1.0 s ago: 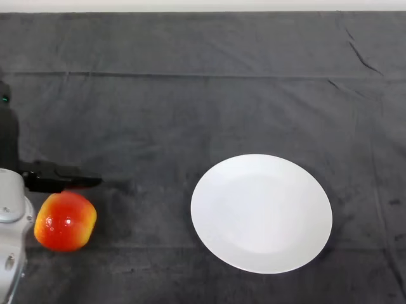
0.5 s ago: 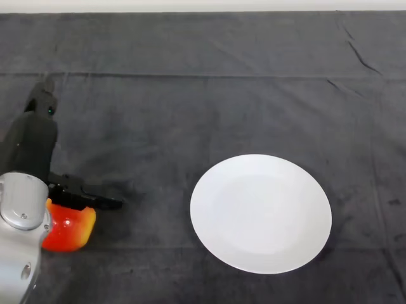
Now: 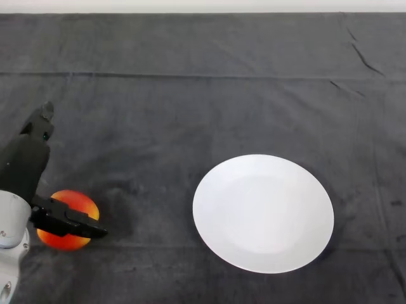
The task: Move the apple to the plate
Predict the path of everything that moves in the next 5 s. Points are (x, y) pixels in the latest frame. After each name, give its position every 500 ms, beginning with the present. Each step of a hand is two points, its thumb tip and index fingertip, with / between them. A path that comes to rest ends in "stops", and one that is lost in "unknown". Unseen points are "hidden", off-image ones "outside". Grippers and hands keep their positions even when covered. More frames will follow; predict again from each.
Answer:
red and yellow apple: (66, 222) (66, 222) (66, 222) (70, 208) (97, 160) (171, 153) (221, 163) (249, 175) (255, 186) (265, 193) (270, 189)
black robot hand: (107, 232)/(49, 103) (98, 239)/(40, 111) (94, 267)/(48, 153) (94, 241)/(87, 179) (121, 193)/(107, 129) (192, 188)/(182, 118) (240, 200)/(240, 129) (265, 212)/(271, 144) (270, 223)/(278, 156) (271, 228)/(270, 116) (233, 179)/(208, 54)

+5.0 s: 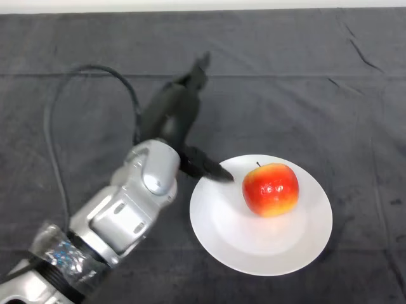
red and yellow apple: (270, 189) (256, 190) (228, 197) (239, 196) (242, 197) (224, 196) (228, 207) (231, 205) (232, 194) (235, 202) (230, 197)
black robot hand: (233, 179)/(208, 54) (192, 127)/(122, 0) (118, 109)/(6, 0) (23, 103)/(0, 6) outside outside outside outside outside outside outside

